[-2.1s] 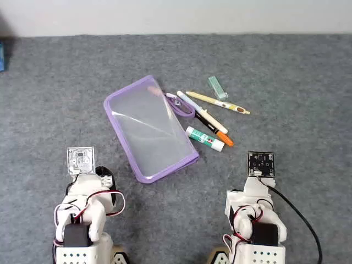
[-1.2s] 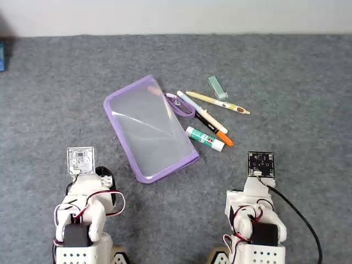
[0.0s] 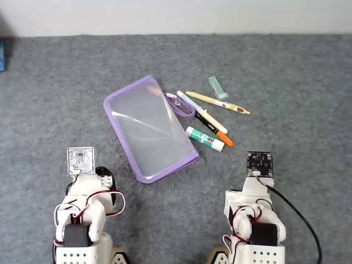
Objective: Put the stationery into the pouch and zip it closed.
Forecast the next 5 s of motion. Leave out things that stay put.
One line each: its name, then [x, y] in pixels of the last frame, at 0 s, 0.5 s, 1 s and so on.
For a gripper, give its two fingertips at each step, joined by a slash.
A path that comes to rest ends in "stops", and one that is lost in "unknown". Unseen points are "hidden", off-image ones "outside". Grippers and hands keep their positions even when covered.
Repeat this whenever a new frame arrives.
translucent pouch with purple trim: [151, 129] [151, 129] [151, 129] [151, 129] [151, 129] [150, 129] [145, 131] [143, 132] [141, 133] [140, 137] [139, 146]
right gripper: [238, 191]/[241, 191] [238, 174]/[241, 174] [222, 145]/[228, 143] [202, 102]/[212, 99] [181, 108]/[193, 101] [176, 111]/[187, 103] [171, 108]/[176, 105] [161, 98]/[165, 96] [150, 86]/[154, 83] [144, 60]/[148, 57] [145, 14]/[149, 9]

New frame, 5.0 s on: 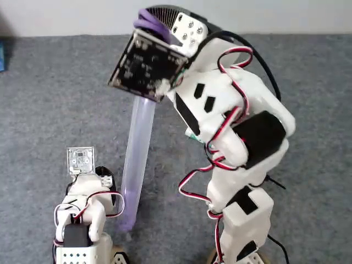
translucent pouch with purple trim: [139, 146] [171, 134] [196, 127] [199, 142] [201, 156] [208, 170] [218, 182] [222, 188] stops
right gripper: [145, 14]/[149, 9] [176, 10]/[184, 4] [205, 14]/[215, 8] [227, 50]/[235, 45] [249, 87]/[254, 83] [278, 121]/[282, 118] [313, 153]/[316, 150] [318, 171]/[322, 166] [302, 179]/[309, 170] [291, 186]/[299, 176] [293, 190]/[299, 182]

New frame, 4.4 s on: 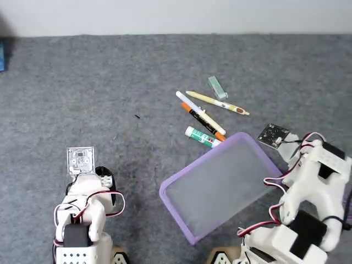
translucent pouch with purple trim: [223, 188] [223, 189] [223, 190] [224, 192] [208, 186] [222, 169] [208, 160] [220, 121] [196, 115] [178, 119] [164, 124]
green and white glue stick: [205, 139] [205, 139] [205, 139] [205, 139] [205, 139] [205, 139] [205, 139] [204, 140] [199, 145] [192, 154] [185, 162]
left gripper: [99, 167]/[102, 167] [99, 167]/[102, 167] [99, 167]/[102, 167] [99, 167]/[102, 167] [99, 167]/[102, 167] [99, 167]/[102, 167] [92, 167]/[96, 167] [76, 141]/[81, 141] [100, 134]/[105, 135] [106, 129]/[110, 129] [105, 122]/[109, 123]
right gripper: [290, 185]/[299, 174] [292, 189]/[299, 181] [294, 193]/[299, 187] [290, 199]/[293, 195] [275, 177]/[279, 173] [268, 141]/[273, 139] [240, 123]/[244, 120] [233, 90]/[237, 87] [190, 95]/[194, 92] [173, 92]/[178, 89] [166, 85]/[170, 82]

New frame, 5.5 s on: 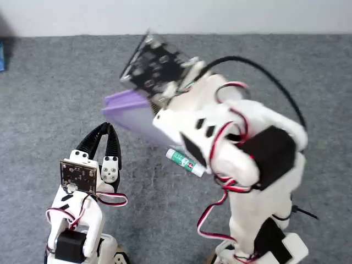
translucent pouch with purple trim: [154, 123] [136, 167] [131, 161] [126, 153] [125, 140] [123, 128] [125, 119] [138, 125] [151, 131] [161, 132] [164, 129]
left gripper: [105, 123]/[109, 124] [104, 120]/[108, 121] [87, 129]/[92, 130] [77, 135]/[82, 136] [93, 133]/[98, 134] [109, 131]/[114, 131] [123, 125]/[127, 126] [125, 106]/[129, 107] [127, 88]/[131, 88] [128, 72]/[132, 73] [138, 98]/[144, 100]
right gripper: [151, 101]/[155, 98] [119, 127]/[122, 123] [113, 111]/[117, 108] [110, 100]/[114, 96] [117, 105]/[121, 102] [124, 111]/[128, 108] [132, 116]/[135, 112] [140, 114]/[144, 111] [149, 113]/[153, 110] [167, 108]/[171, 105] [169, 104]/[173, 102]

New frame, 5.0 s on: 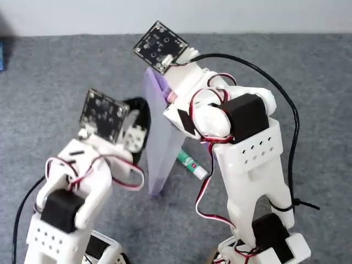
translucent pouch with purple trim: [164, 129] [164, 122] [157, 121] [145, 117] [140, 121] [134, 123] [131, 124] [129, 124] [128, 124] [140, 120] [141, 120]
left gripper: [138, 98]/[144, 100] [171, 138]/[176, 141] [177, 151]/[181, 154] [143, 130]/[147, 131] [115, 118]/[120, 119] [105, 114]/[114, 115] [121, 113]/[140, 117] [121, 117]/[139, 119] [117, 118]/[129, 120] [114, 117]/[120, 118] [109, 117]/[114, 117]
right gripper: [169, 104]/[173, 102] [166, 97]/[170, 94] [157, 100]/[161, 97] [161, 104]/[164, 102] [159, 113]/[163, 110] [151, 114]/[155, 112] [149, 114]/[152, 111] [147, 116]/[150, 113] [147, 117]/[151, 114] [170, 108]/[176, 105] [186, 115]/[194, 110]

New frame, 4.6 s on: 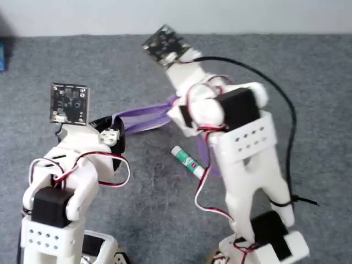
translucent pouch with purple trim: [143, 119] [141, 120] [139, 121] [135, 122] [127, 120] stops
green and white glue stick: [189, 162] [189, 162] [189, 162] [189, 162] [189, 162] [190, 162] [195, 162] [205, 157] [213, 139] [185, 98] [134, 84]
left gripper: [113, 117]/[118, 117] [108, 117]/[113, 117] [103, 117]/[108, 117] [97, 117]/[102, 117] [87, 116]/[92, 116] stops
right gripper: [174, 107]/[180, 103] [189, 117]/[198, 112] [203, 128]/[215, 121] [203, 142]/[217, 132] [181, 160]/[196, 148] [183, 161]/[195, 152] [188, 164]/[198, 156] [197, 159]/[207, 151] [202, 139]/[216, 132] [171, 101]/[190, 97] [120, 89]/[142, 83]

